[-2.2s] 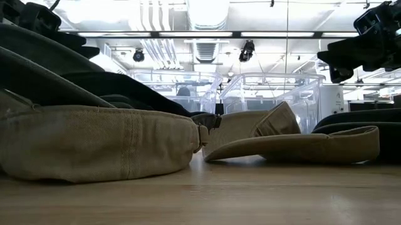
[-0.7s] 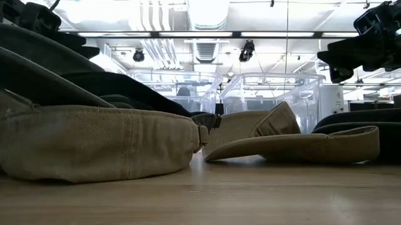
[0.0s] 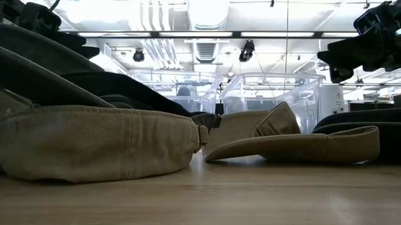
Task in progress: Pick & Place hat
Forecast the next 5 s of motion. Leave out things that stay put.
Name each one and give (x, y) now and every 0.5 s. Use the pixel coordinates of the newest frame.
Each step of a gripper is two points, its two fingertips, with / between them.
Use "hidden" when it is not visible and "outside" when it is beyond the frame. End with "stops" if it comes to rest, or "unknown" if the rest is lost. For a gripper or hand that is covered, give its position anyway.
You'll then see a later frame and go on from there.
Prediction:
dark gray visor hat: (88, 84) (88, 84) (88, 84) (88, 84) (88, 84) (88, 84) (88, 84) (88, 84) (88, 84) (88, 84) (122, 59)
robot's left gripper: (95, 53)/(83, 45) (95, 53)/(83, 45) (95, 53)/(83, 45) (95, 53)/(83, 45) (95, 53)/(83, 45) (94, 50)/(84, 37) (96, 55)/(94, 38) (85, 29)/(83, 10) (50, 33)/(51, 9) (12, 48)/(14, 21) (8, 83)/(16, 67)
robot's right gripper: (327, 48)/(318, 55) (327, 48)/(318, 55) (327, 48)/(318, 54) (324, 44)/(321, 58) outside/(319, 10) outside (243, 12)/(246, 26) (247, 11)/(252, 23) (258, 18)/(263, 30) (277, 32)/(279, 42) (281, 24)/(282, 34)

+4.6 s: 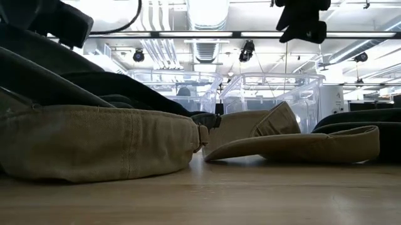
dark gray visor hat: (88, 84) (130, 52) (164, 26) hidden (210, 2) (219, 4) (228, 6) (246, 20) (266, 44) (263, 66) (268, 96)
robot's left gripper: (12, 56)/(16, 31) (14, 75)/(18, 65) outside outside (188, 5)/(188, 5) (203, 10)/(203, 9) (208, 12)/(208, 12) (190, 29)/(198, 19) (154, 56)/(162, 50) (151, 54)/(160, 49) (147, 53)/(157, 50)
robot's right gripper: (277, 30)/(280, 40) (282, 25)/(283, 35) (283, 27)/(284, 36) (263, 7)/(267, 15) outside/(252, 9) outside/(251, 15) (245, 10)/(247, 15) (264, 32)/(264, 32) (296, 39)/(296, 39) (287, 67)/(287, 67) (291, 95)/(296, 94)

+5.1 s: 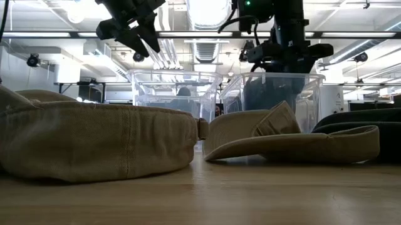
dark gray visor hat: (269, 101) (270, 104) (270, 104) (270, 104) (270, 104) (270, 104) (270, 104) (270, 105) (270, 107) (263, 107) (263, 107)
black visor hat: (370, 134) (370, 134) (370, 134) (370, 134) (370, 136) (363, 94) (306, 52) (275, 61) (274, 95) (267, 99) (265, 98)
tan visor hat: (289, 136) (289, 136) (289, 136) (289, 136) (288, 136) (280, 137) stops
clear plastic bin: (175, 110) (175, 110) (175, 110) (175, 110) (175, 110) (175, 110) (175, 110) (175, 110) (175, 110) (173, 109) (164, 106)
robot's left gripper: (147, 53)/(157, 50) (144, 54)/(152, 50) (139, 61)/(146, 56) (138, 64)/(146, 58) (140, 63)/(148, 57) (142, 61)/(150, 55) (144, 60)/(153, 53) (144, 60)/(153, 53) (144, 60)/(152, 53) (141, 66)/(149, 60) (99, 80)/(102, 75)
robot's right gripper: (291, 94)/(297, 94) (296, 51)/(303, 55) (380, 66)/(377, 71) (372, 109)/(371, 111) (374, 130)/(373, 135) (367, 95)/(367, 95) (296, 12)/(296, 12) (262, 33)/(262, 33) (265, 88)/(265, 88) (258, 82)/(264, 81) (246, 46)/(254, 46)

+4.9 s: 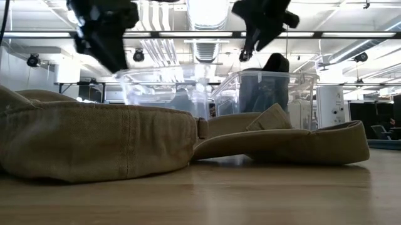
clear plastic bin: (166, 106) (158, 104) (150, 101) (150, 106) (150, 106) (150, 106) (151, 106) (140, 104) (133, 104) (133, 106) (140, 111)
robot's left gripper: (117, 75)/(122, 70) (97, 80)/(97, 73) (140, 52)/(146, 51) (149, 59)/(155, 58) (118, 49)/(129, 38) (128, 70)/(134, 56) (132, 78)/(138, 67) (146, 66)/(146, 65) (155, 60)/(155, 60) (172, 91)/(174, 91) (170, 87)/(181, 85)
robot's right gripper: (246, 51)/(255, 50) (250, 32)/(257, 34) (250, 32)/(257, 34) (250, 32)/(258, 35) (255, 35)/(263, 37) (255, 35)/(264, 36) (257, 36)/(265, 37) (266, 40)/(273, 40) (275, 36)/(283, 37) (280, 39)/(287, 40) (281, 37)/(288, 38)

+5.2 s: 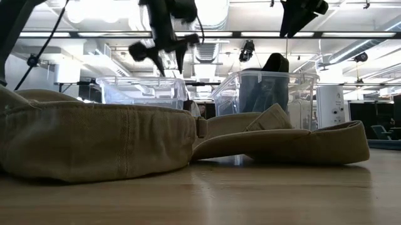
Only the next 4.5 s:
tan visor hat with buckle: (88, 140) (88, 140) (88, 140) (88, 140) (88, 140) (88, 140) (88, 140) (89, 137) (99, 110) (134, 51)
clear plastic bin: (143, 112) (143, 112) (145, 113) (158, 113) (172, 113) (175, 113) stops
robot's left gripper: (165, 76)/(178, 72) (142, 11)/outside (74, 58)/(92, 56) (97, 94)/(112, 90) (116, 97)/(129, 92) (89, 62)/(95, 50) (43, 87)/(39, 72) (45, 102)/(45, 86) (39, 95)/(39, 94) outside

